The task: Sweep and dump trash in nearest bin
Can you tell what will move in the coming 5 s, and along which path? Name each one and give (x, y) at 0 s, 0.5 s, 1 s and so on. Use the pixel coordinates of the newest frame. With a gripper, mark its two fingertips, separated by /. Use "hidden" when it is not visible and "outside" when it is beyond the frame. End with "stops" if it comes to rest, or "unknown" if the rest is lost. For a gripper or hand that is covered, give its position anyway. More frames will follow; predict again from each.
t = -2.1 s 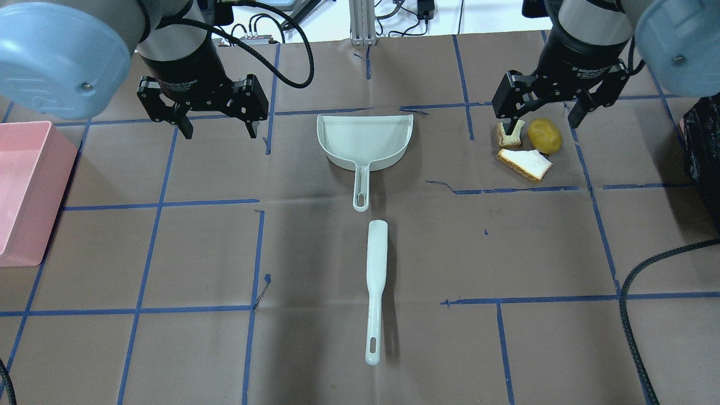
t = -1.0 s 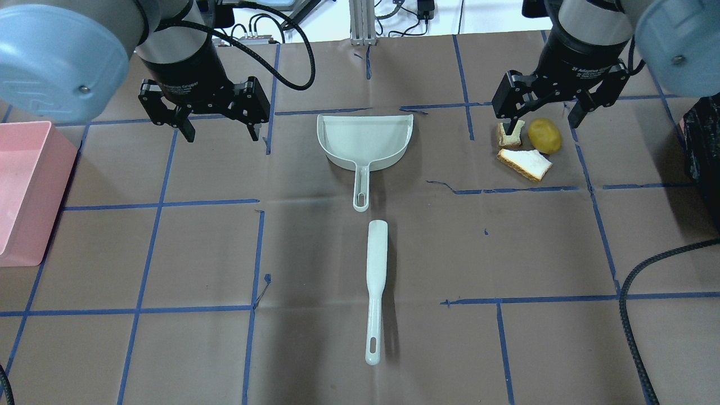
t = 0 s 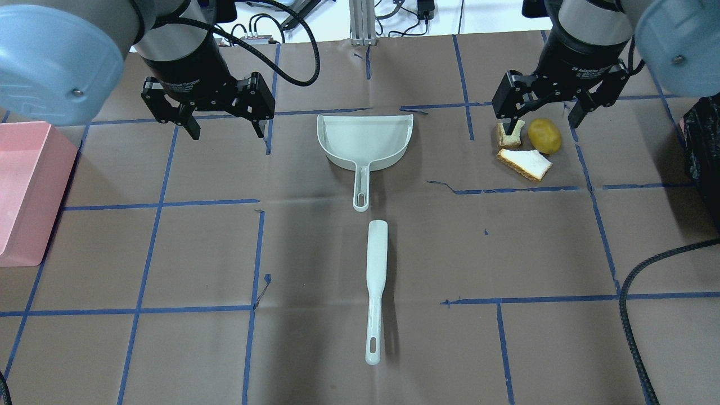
white hand brush: (376, 289) (376, 289) (376, 289) (376, 289) (376, 289) (376, 289) (376, 289) (376, 290) (376, 292) (367, 300) (336, 302)
robot's left gripper: (200, 135)/(260, 133) (203, 136)/(261, 134) (208, 131)/(264, 133) (247, 153)/(299, 151) (310, 207)/(360, 203) (324, 276)/(372, 272) (338, 306)/(385, 299) (348, 322)/(393, 317) (356, 327)/(391, 325) (368, 337)/(381, 336) (323, 347)/(338, 346)

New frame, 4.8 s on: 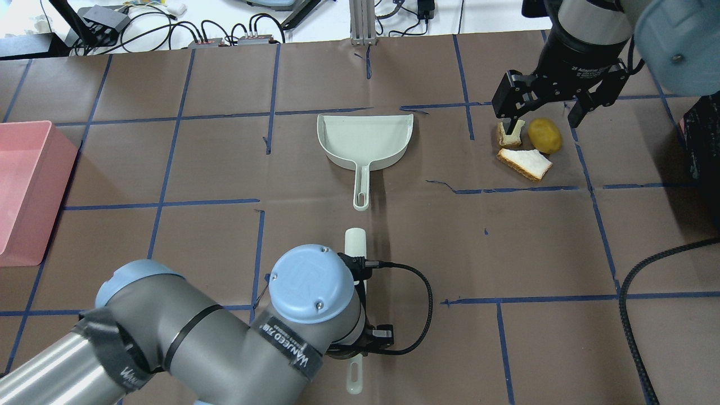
white hand brush: (356, 309) (302, 289) (247, 228) (216, 208) (215, 203) (214, 192) (214, 190) (215, 195) (217, 204) (218, 207) (219, 211)
robot's left gripper: (348, 349)/(362, 349) (288, 321)/(303, 317) (246, 269)/(260, 265) (215, 249)/(230, 245) (214, 246)/(228, 242) (210, 233)/(225, 230) (210, 231)/(225, 228) (211, 236)/(226, 233) (211, 244)/(226, 241) (211, 246)/(226, 243) (212, 251)/(227, 249)
robot's right gripper: (509, 131)/(569, 125) (509, 130)/(569, 124) (509, 128)/(569, 122) (510, 129)/(570, 123) (504, 129)/(564, 122) (459, 109)/(513, 100) (369, 107)/(416, 95) (342, 126)/(387, 116) (343, 138)/(387, 133) (341, 158)/(384, 153) (344, 175)/(385, 171)

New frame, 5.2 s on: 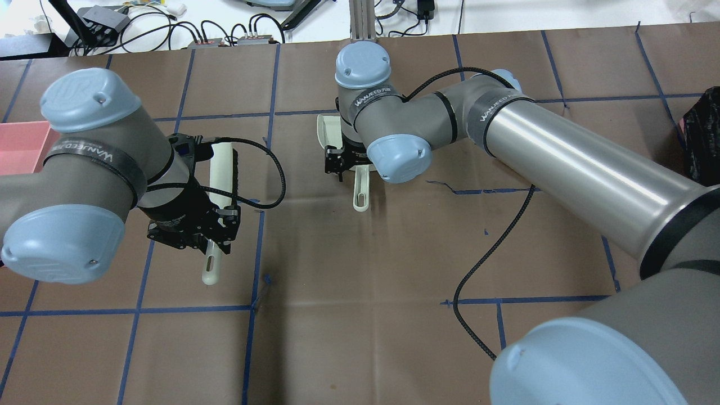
white hand brush: (219, 211) (219, 212) (219, 213) (221, 217) (222, 220) (224, 219) (227, 216) (235, 213) (247, 209) (279, 201) (314, 182)
pale green dustpan: (364, 149) (364, 149) (364, 149) (364, 149) (362, 140) (365, 117) (378, 97) (438, 82) (518, 67) (610, 76) (670, 93)
robot's left gripper: (212, 252)/(227, 249) (212, 253)/(227, 250) (213, 254)/(227, 251) (213, 258)/(228, 256) (213, 261)/(227, 259) (217, 259)/(231, 256) (219, 256)/(233, 254) (224, 253)/(238, 251) (239, 249)/(253, 247) (268, 240)/(283, 239) (307, 220)/(322, 221)
robot's right gripper: (344, 178)/(384, 175) (339, 181)/(380, 181) (344, 180)/(382, 180) (351, 184)/(376, 184) (358, 179)/(372, 179) (357, 150)/(372, 150) (379, 127)/(395, 125) (465, 107)/(480, 101) (574, 91)/(585, 83) (694, 91)/(699, 80) outside

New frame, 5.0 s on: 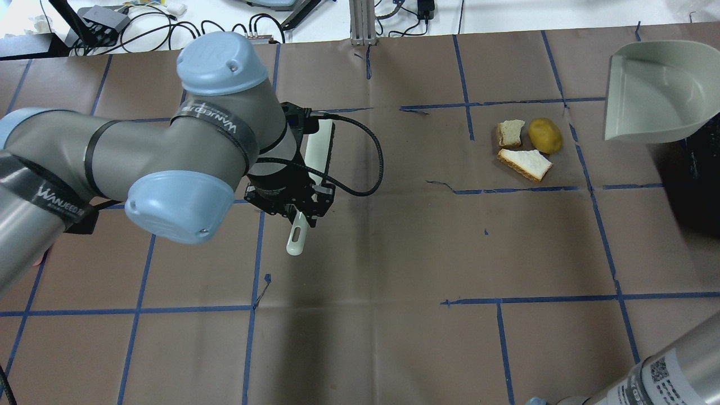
white hand brush: (312, 182) (337, 180) (385, 160) (441, 139) (459, 140) (477, 142) (494, 146) (511, 153) (534, 159) (570, 164) (606, 169)
pale green dustpan: (671, 91) (665, 112) (647, 127) (635, 139) (630, 142) (625, 144) (620, 145) (613, 146) (607, 146) stops
yellow lemon-like fruit: (544, 136) (544, 136) (544, 136) (544, 136) (544, 136) (544, 136) (544, 136) hidden hidden hidden (582, 139)
triangular bread slice: (525, 164) (525, 164) (525, 164) (525, 164) (525, 164) (525, 164) (525, 164) hidden hidden hidden (597, 166)
robot's left gripper: (304, 220)/(318, 221) (322, 220)/(336, 221) (365, 199)/(379, 203) (417, 176)/(430, 180) (460, 170)/(472, 174) (476, 177)/(488, 179) (476, 183)/(487, 185) (496, 191)/(507, 192) (535, 198)/(548, 198) (580, 208)/(594, 207) (627, 211)/(643, 208)
robot's right gripper: outside outside outside (716, 130)/(713, 118) (703, 134)/(699, 122) (699, 134)/(694, 122) (692, 133)/(688, 121) (678, 134)/(673, 122) stops

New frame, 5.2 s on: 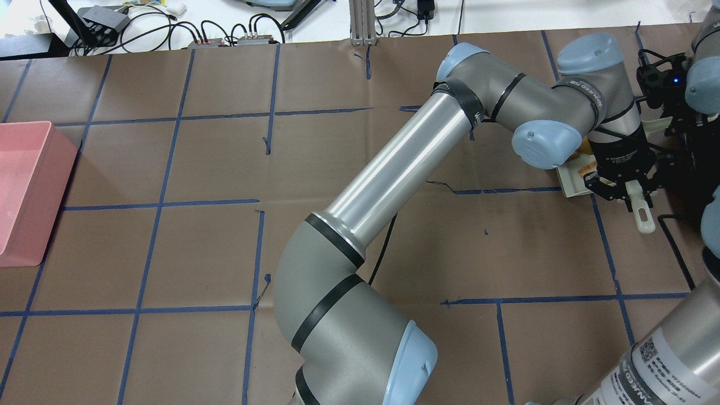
white hand brush: (622, 171) (599, 166) (568, 166) (542, 169) (534, 170) (553, 172) (572, 174) (583, 167) (572, 154) (522, 130) (471, 98)
pale green dustpan: (604, 146) (604, 146) (602, 146) (597, 146) (595, 146) (595, 146) (595, 146) (595, 146) (594, 146) (591, 143) (588, 138)
yellow lemon-like fruit: (582, 139) hidden (584, 138) (583, 138) (586, 137) (593, 135) (601, 132) hidden hidden (601, 125) (601, 121)
triangular bread slice: (597, 166) hidden hidden hidden hidden hidden hidden hidden hidden (592, 156) (590, 151)
small bread chunk: hidden (550, 146) hidden hidden hidden hidden hidden hidden hidden hidden (566, 132)
robot's left gripper: (630, 208)/(645, 204) (591, 205)/(606, 201) (564, 211)/(578, 208) (542, 211)/(554, 209) (531, 208)/(543, 206) (551, 218)/(563, 215) (598, 209)/(610, 203) (620, 198)/(633, 191) (588, 195)/(602, 191) (526, 173)/(540, 171) (472, 143)/(488, 142)
robot's right gripper: (673, 133)/(668, 121) (673, 133)/(668, 121) (671, 134)/(666, 122) (667, 135)/(662, 123) (665, 134)/(660, 122) (664, 134)/(659, 123) (664, 134)/(659, 123) (664, 134)/(659, 123) (663, 135)/(658, 123) (659, 133)/(654, 121) (658, 130)/(653, 118)

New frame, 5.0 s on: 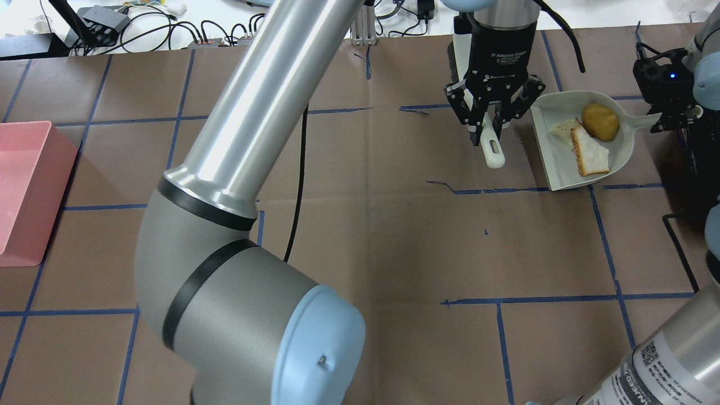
white hand brush: (475, 96) (439, 123) (411, 164) (398, 231) (385, 298) (376, 345) (376, 349) (376, 354) stops
pale green dustpan: (587, 138) (595, 130) (613, 124) (652, 123) (691, 122) (718, 121) hidden hidden hidden hidden hidden
yellow lemon-like fruit: (600, 121) (608, 113) (614, 107) hidden hidden hidden hidden hidden hidden hidden hidden
triangular bread slice: (589, 152) (598, 144) (603, 138) hidden hidden hidden hidden hidden hidden hidden hidden
small bread chunk: (566, 133) (572, 125) (592, 119) (638, 117) (684, 115) (716, 114) hidden hidden hidden hidden hidden
robot's left gripper: (477, 145)/(492, 143) (431, 172)/(448, 171) (390, 255)/(406, 254) (366, 317)/(381, 316) (363, 377)/(378, 376) (364, 400)/(379, 399) (371, 403)/(385, 403) outside outside outside (355, 402)/(390, 399)
robot's right gripper: (658, 130)/(653, 118) (670, 121)/(665, 109) (699, 104)/(691, 91) outside outside outside outside outside outside outside outside

